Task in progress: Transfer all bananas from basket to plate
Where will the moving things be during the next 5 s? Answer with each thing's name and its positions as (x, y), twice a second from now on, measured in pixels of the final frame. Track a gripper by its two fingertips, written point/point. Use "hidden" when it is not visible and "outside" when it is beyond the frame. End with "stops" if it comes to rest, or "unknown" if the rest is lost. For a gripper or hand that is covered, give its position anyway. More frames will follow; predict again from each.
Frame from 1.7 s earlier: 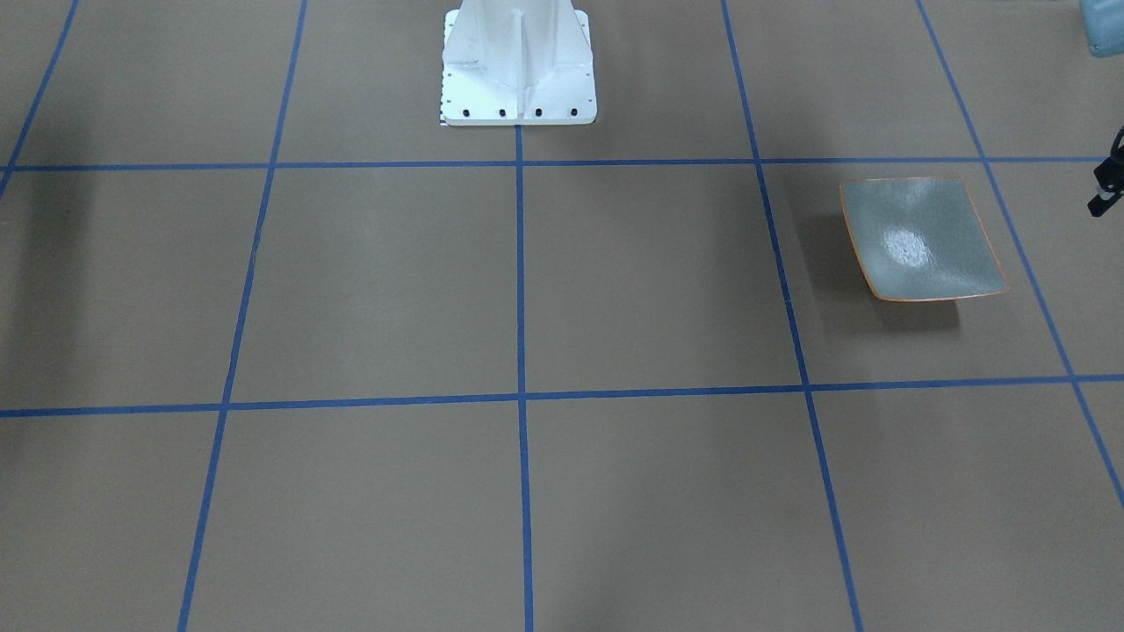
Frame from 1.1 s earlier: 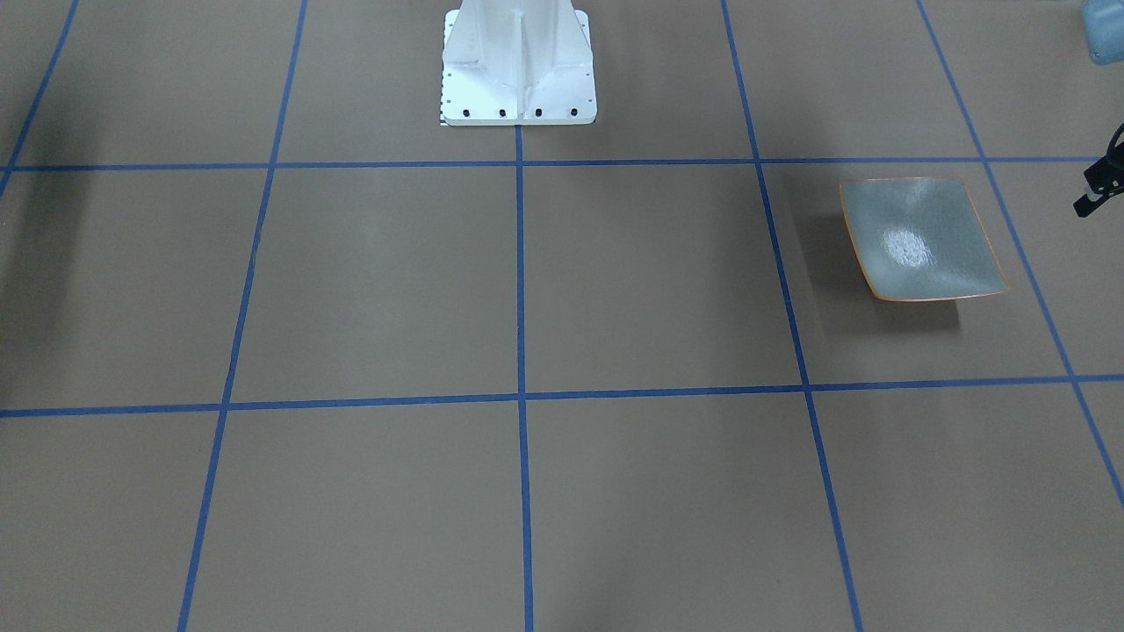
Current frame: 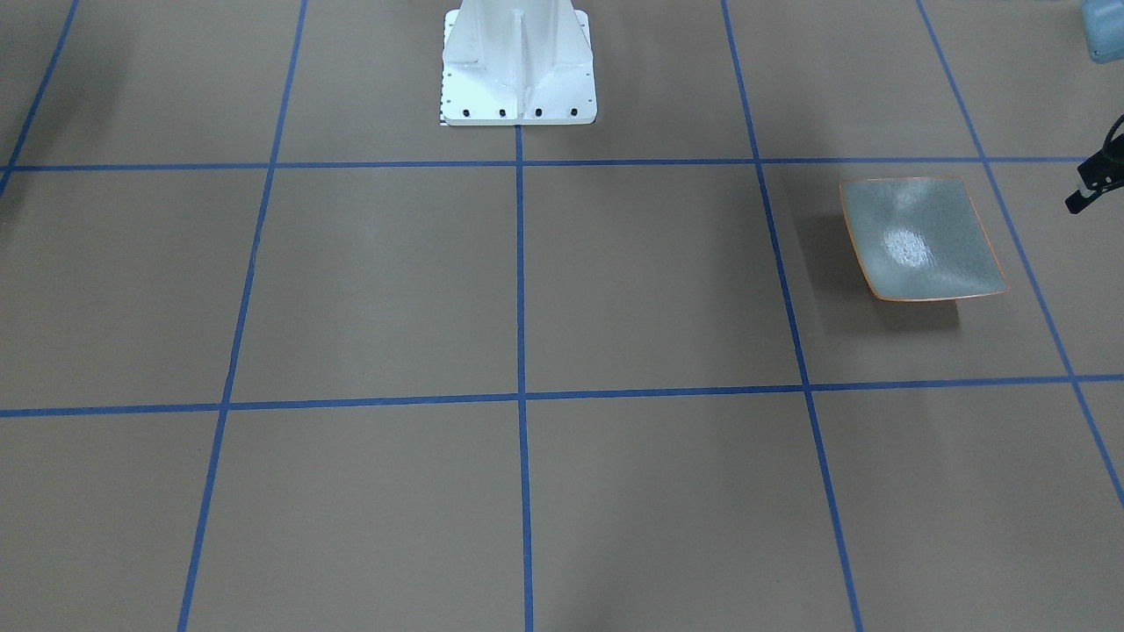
yellow banana: hidden hidden hidden hidden hidden hidden hidden hidden hidden (332, 329) (455, 285)
robot's left gripper: outside/(1070, 210) outside/(1066, 208) outside/(1066, 208) outside/(1066, 207) outside/(1066, 206) outside/(1066, 206) outside/(1067, 214) (1047, 257)/(989, 256) (827, 268)/(769, 273) (687, 248)/(623, 252) (584, 263)/(521, 272)
robot's right gripper: outside outside outside outside outside outside outside outside (171, 308)/(146, 307) (378, 271)/(348, 269) (469, 228)/(439, 227)

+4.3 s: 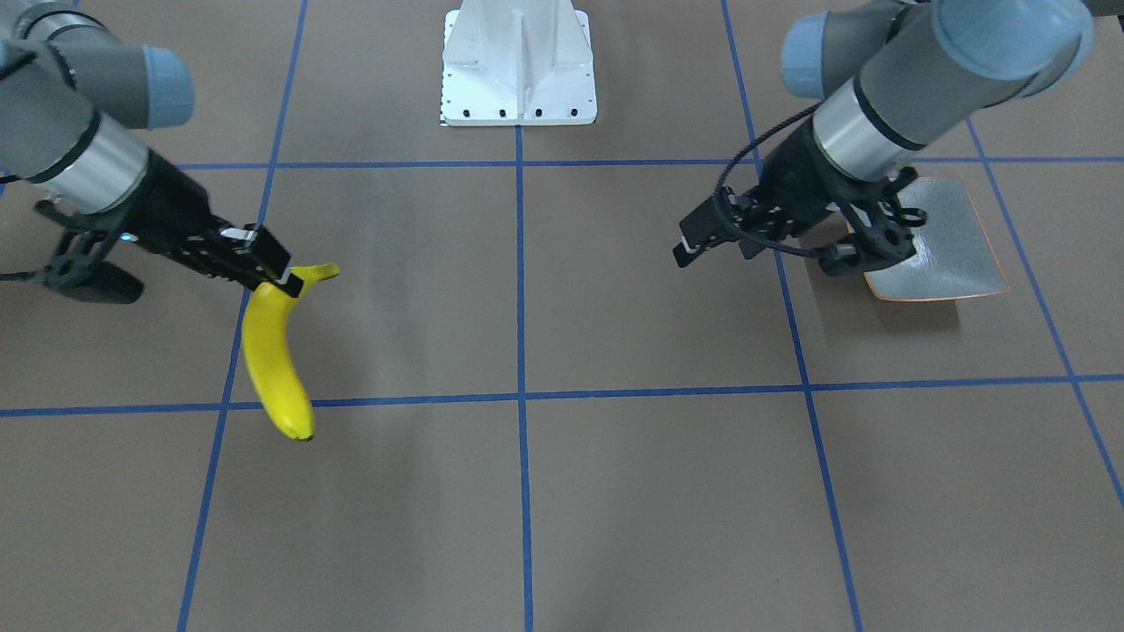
yellow banana: (276, 349) (404, 304) (474, 269) (501, 246) (505, 238) (508, 230) (509, 227) (509, 225) (534, 225) (626, 230) (730, 229)
robot's left gripper: (738, 253)/(677, 259) (614, 253)/(550, 259) (574, 268)/(511, 277) (564, 269)/(503, 282) (556, 263)/(495, 277) (553, 264)/(496, 278) (538, 260)/(493, 271) (526, 261)/(499, 268) (532, 260)/(506, 266) (660, 269)/(637, 276) (833, 250)/(811, 257)
robot's right gripper: (297, 293)/(269, 291) (441, 242)/(411, 242) (490, 211)/(460, 211) (516, 198)/(484, 200) (527, 200)/(495, 202) (522, 188)/(489, 189) (523, 188)/(491, 189) (520, 183)/(487, 184) (519, 161)/(452, 165) (446, 168)/(379, 167) (414, 195)/(348, 189)

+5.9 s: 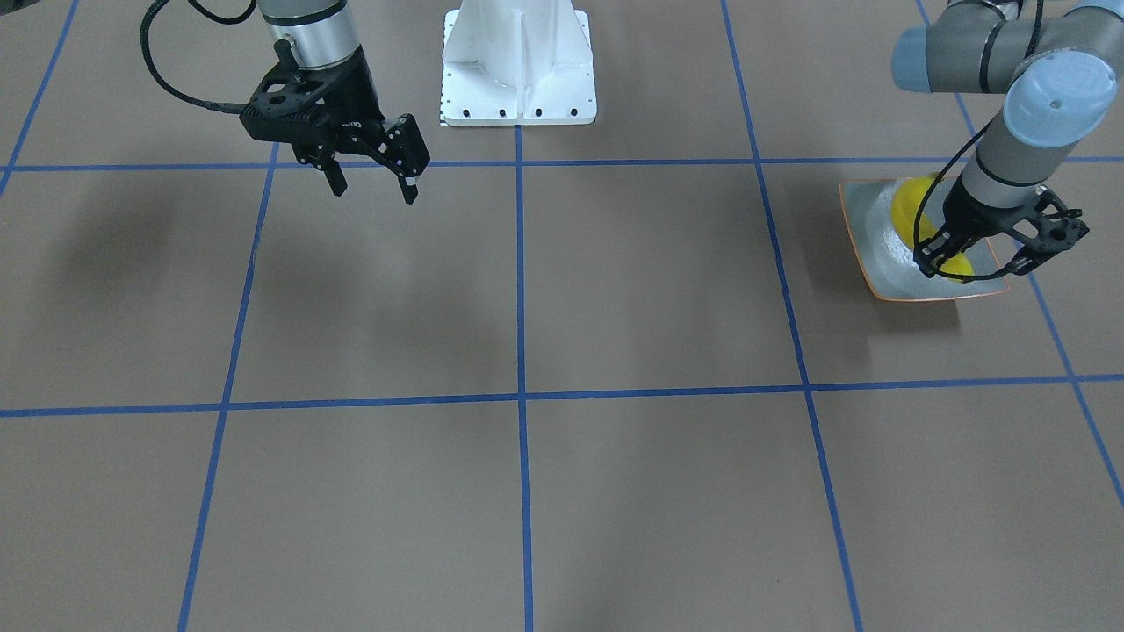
yellow banana: (924, 226) (950, 236) (961, 242) (942, 241) (931, 247) (931, 258) stops
robot's left gripper: (946, 258)/(924, 272) (976, 267)/(953, 280) (990, 274)/(966, 287) (1007, 263)/(955, 291) (986, 255)/(931, 281) (964, 252)/(908, 274) (944, 249)/(889, 270) (931, 239)/(877, 258) (930, 234)/(876, 253) (929, 230)/(875, 249) (926, 226)/(871, 243)
robot's right gripper: (410, 204)/(345, 196) (412, 209)/(347, 201) (413, 211)/(348, 203) (412, 210)/(347, 202) (336, 224)/(269, 212) (115, 239)/(32, 227) outside outside outside outside outside

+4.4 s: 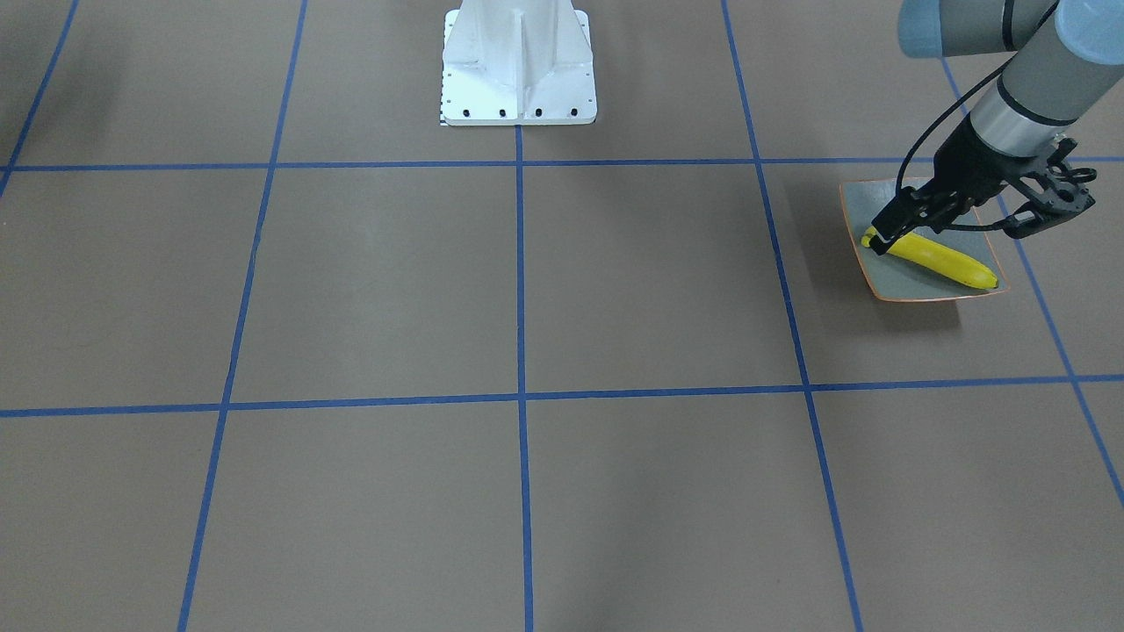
yellow banana: hidden hidden hidden hidden (314, 300) (363, 283) (421, 264) (478, 244) (491, 241) (588, 240) (722, 239)
robot's left gripper: (929, 231)/(876, 249) (927, 227)/(873, 244) (910, 227)/(857, 244) (824, 234)/(775, 255) (640, 233)/(587, 265) (556, 241)/(506, 283) (541, 252)/(492, 294) (527, 259)/(492, 293) (518, 267)/(499, 286) (567, 275)/(550, 293) (730, 271)/(715, 286)
robot's right gripper: outside outside outside (10, 232)/outside (286, 237)/(267, 242) (450, 207)/(428, 212) (485, 182)/(462, 189) (494, 176)/(471, 183) (492, 174)/(459, 183) (374, 197)/(317, 204) (206, 253)/(146, 250)

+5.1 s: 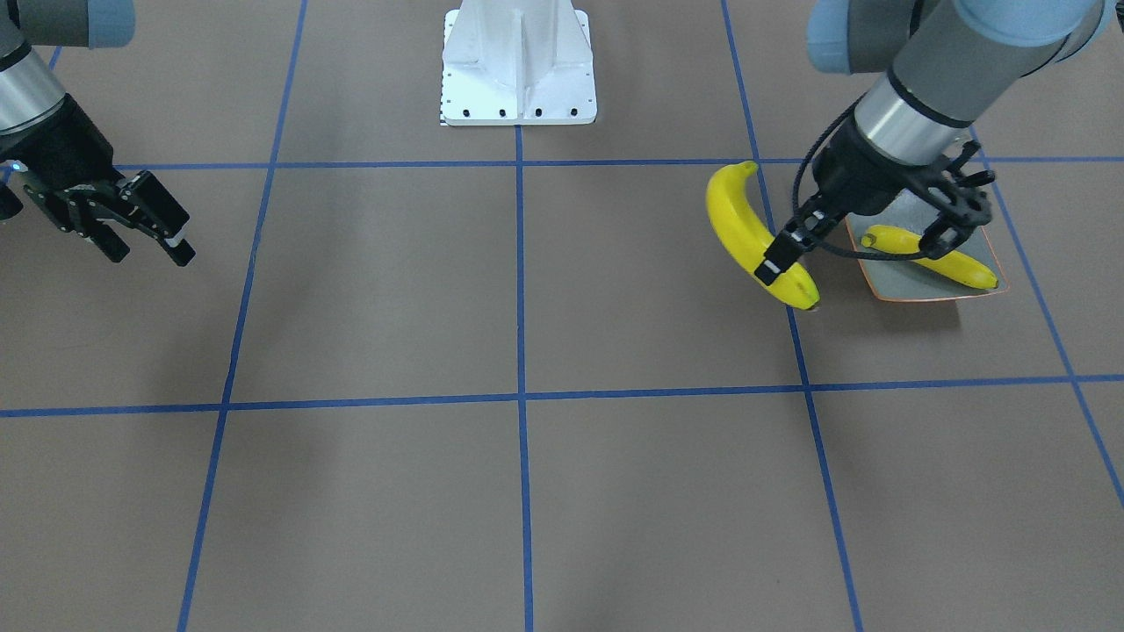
yellow banana: (752, 239) (852, 217) (952, 196) (959, 196) (941, 203) (923, 209) (921, 215) (924, 220) stops
robot's left gripper: (773, 266)/(758, 280) (930, 245)/(910, 260) (1000, 218)/(982, 237) (1002, 221)/(990, 243) (980, 219)/(973, 242) (964, 216)/(958, 239) (966, 190)/(949, 247) (899, 210)/(875, 267) (832, 236)/(800, 286) (809, 248)/(775, 294) (804, 248)/(770, 293)
robot's right gripper: (188, 261)/(127, 257) (140, 274)/(76, 267) (127, 278)/(62, 271) (128, 277)/(63, 271) (126, 275)/(61, 269) (121, 272)/(57, 266) (110, 268)/(46, 262) outside outside outside outside

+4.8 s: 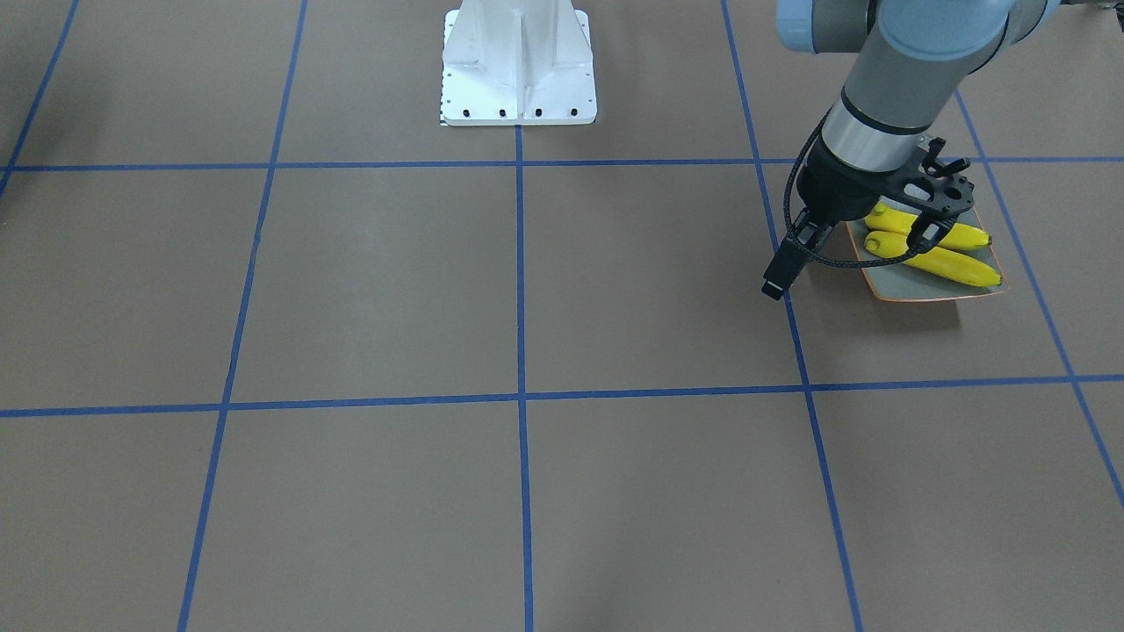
yellow banana: hidden hidden hidden hidden hidden hidden hidden hidden hidden (331, 309) (441, 269)
robot's left gripper: (805, 248)/(771, 293) (804, 247)/(771, 292) (806, 247)/(772, 291) (806, 246)/(773, 291) (805, 243)/(771, 288) (801, 243)/(767, 287) (780, 253)/(746, 294) (740, 261)/(704, 297) (657, 272)/(616, 305) (581, 289)/(547, 325) (547, 279)/(515, 315)
robot's right gripper: outside outside outside outside outside outside outside outside (75, 276)/(48, 287) (346, 233)/(321, 246) (443, 196)/(419, 211)

